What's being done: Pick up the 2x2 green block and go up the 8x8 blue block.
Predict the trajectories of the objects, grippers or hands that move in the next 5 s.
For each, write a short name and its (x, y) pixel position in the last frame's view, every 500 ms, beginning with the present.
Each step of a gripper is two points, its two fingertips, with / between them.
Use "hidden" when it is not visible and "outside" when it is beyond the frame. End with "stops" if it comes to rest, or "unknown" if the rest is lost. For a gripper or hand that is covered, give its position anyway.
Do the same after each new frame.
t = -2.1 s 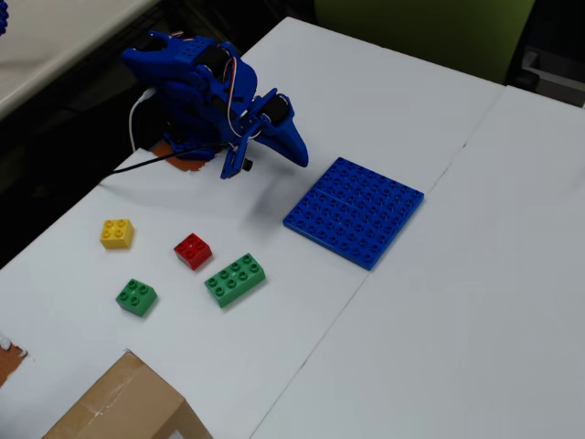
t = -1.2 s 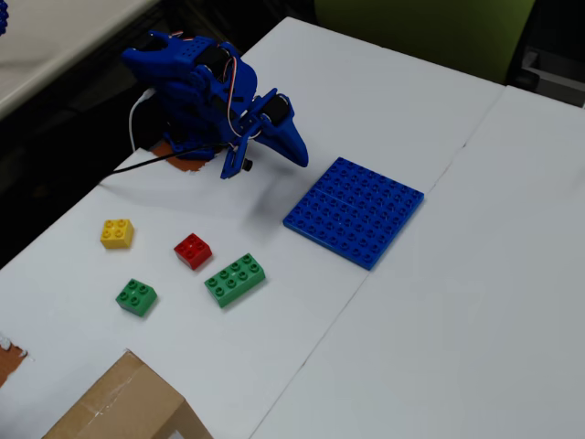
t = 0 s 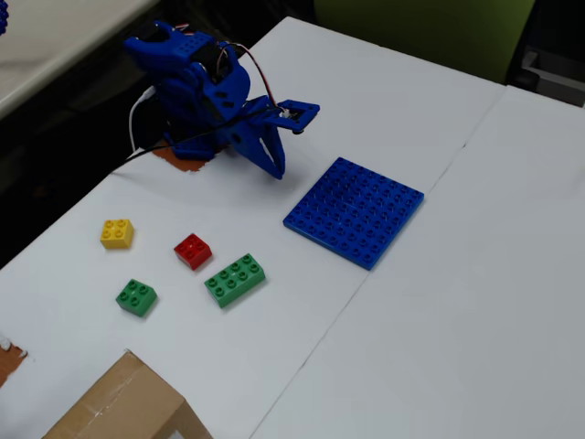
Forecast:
green 2x2 block: (136, 298) (136, 298) (136, 298) (136, 298) (136, 298) (137, 297) (148, 278) (165, 249) (182, 219) (253, 186) (324, 153)
blue robot gripper: (280, 179)/(283, 174) (217, 162)/(228, 156) (163, 203)/(186, 182) (120, 270)/(156, 235) (117, 303)/(155, 270) (128, 308)/(154, 283) (139, 290)/(159, 269) (156, 260)/(175, 239) (173, 230)/(192, 209) (246, 199)/(262, 177) (319, 167)/(331, 144)

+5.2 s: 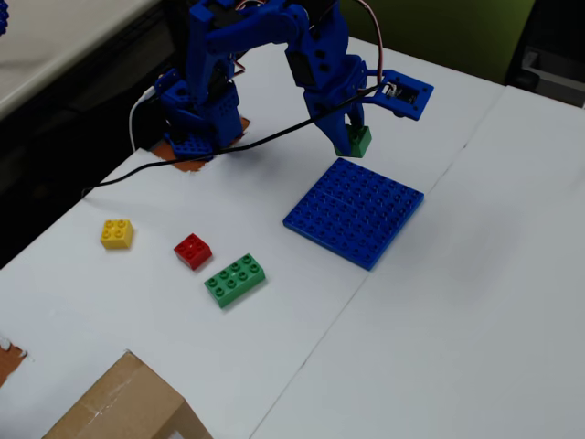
green 2x2 block: (353, 140) (356, 141) (351, 149) (346, 156) (346, 161) (346, 165) stops
blue robot gripper: (348, 155)/(359, 131) (349, 155)/(362, 132) (340, 163)/(359, 139) (335, 170)/(354, 147) (335, 175)/(354, 151) (335, 179)/(354, 155) stops

